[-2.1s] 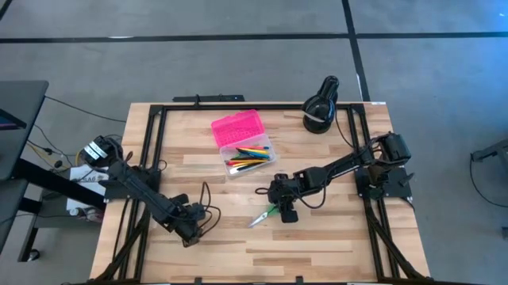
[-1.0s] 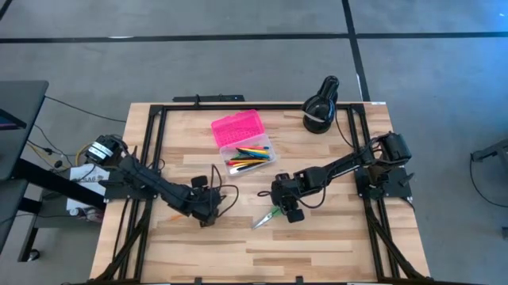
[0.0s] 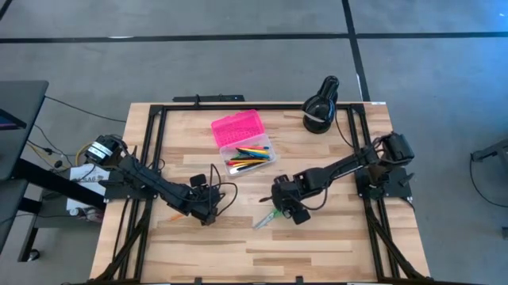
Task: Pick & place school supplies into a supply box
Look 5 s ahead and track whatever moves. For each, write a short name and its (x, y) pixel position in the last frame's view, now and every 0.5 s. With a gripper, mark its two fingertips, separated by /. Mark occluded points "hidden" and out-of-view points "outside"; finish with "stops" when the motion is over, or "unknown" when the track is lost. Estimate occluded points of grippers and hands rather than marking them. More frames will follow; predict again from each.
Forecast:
green-handled scissors: (270, 216) (270, 216) (270, 213) (268, 209) (267, 207) (267, 207) (267, 206) (267, 206) (267, 203) (266, 195) (263, 177)
robot's right gripper: (284, 209)/(280, 201) (286, 207)/(282, 199) (285, 206)/(280, 198) (285, 205)/(283, 199) (287, 204)/(285, 199) (287, 203)/(286, 199) (286, 203)/(285, 199) (286, 201)/(285, 198) (286, 199)/(285, 195) (283, 192)/(282, 189) (280, 181)/(279, 178)

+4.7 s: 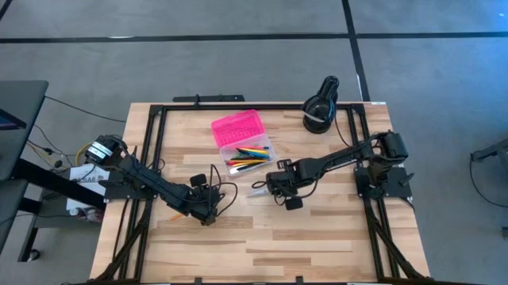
green-handled scissors: (266, 192) (261, 167) (259, 158) (257, 154) stops
robot's right gripper: (283, 189)/(282, 185) (274, 173)/(274, 170) (262, 153)/(262, 150) (261, 156)/(261, 152) (264, 151)/(264, 147) (266, 153)/(266, 148) (263, 154)/(263, 145) (265, 156)/(264, 148) (274, 182)/(272, 174) (283, 188)/(282, 181) (284, 198)/(282, 191)

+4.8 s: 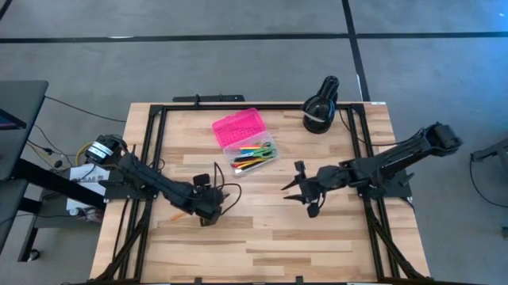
robot's left gripper: (216, 194)/(217, 203) (203, 201)/(205, 209) (205, 199)/(208, 206) (202, 199)/(205, 207) (200, 202)/(202, 208) (201, 203)/(203, 208) stops
robot's right gripper: (283, 197)/(281, 190) (284, 200)/(282, 193) (287, 209)/(284, 202) stops

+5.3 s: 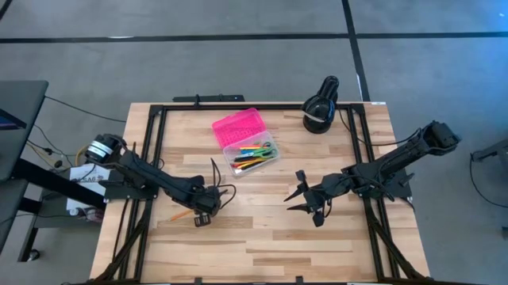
orange pencil: (184, 213) (184, 212) (183, 212) (182, 212) (181, 210) (181, 209) (195, 202) (210, 195) hidden hidden hidden
robot's left gripper: (204, 204)/(204, 206) (208, 204)/(208, 204) (205, 200)/(205, 205) (200, 201)/(202, 205) (201, 202)/(202, 202) (205, 202)/(205, 203) (211, 201)/(212, 201) (229, 194)/(229, 194) (251, 160)/(252, 161) (260, 130)/(260, 130) (260, 137)/(260, 137)

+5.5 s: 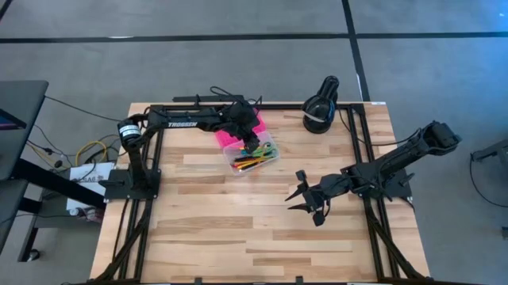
orange pencil: hidden hidden (279, 180) (279, 180) (279, 180) hidden hidden hidden hidden (280, 196) (270, 184)
robot's left gripper: (257, 137)/(259, 140) (242, 132)/(245, 137) (250, 146)/(250, 151) (244, 172)/(243, 177) (234, 187)/(233, 194) (212, 192)/(213, 198) (206, 194)/(207, 201) stops
robot's right gripper: (288, 208)/(285, 201) (285, 204)/(283, 197) (282, 180)/(282, 174) (278, 181)/(279, 175) (279, 178)/(281, 173) (284, 180)/(286, 174) (294, 181)/(294, 179) (297, 186)/(297, 186) (299, 188)/(299, 188) (297, 193)/(297, 193) (275, 178)/(275, 178)

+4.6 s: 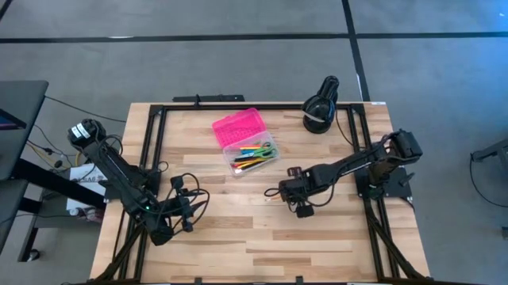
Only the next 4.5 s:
orange pencil: (280, 196) (267, 177) (254, 151) (252, 149) stops
robot's left gripper: (205, 194)/(207, 200) (205, 194)/(207, 200) (205, 194)/(207, 200) (205, 194)/(207, 200) (205, 192)/(207, 198) (204, 173)/(208, 178) stops
robot's right gripper: (293, 195)/(293, 195) (269, 171)/(269, 171) (259, 151)/(259, 151) (253, 150)/(253, 148) (256, 150)/(256, 146) (244, 143)/(244, 139) (241, 127)/(244, 125) (239, 131)/(241, 129) (243, 133)/(244, 132) (245, 137)/(246, 137)

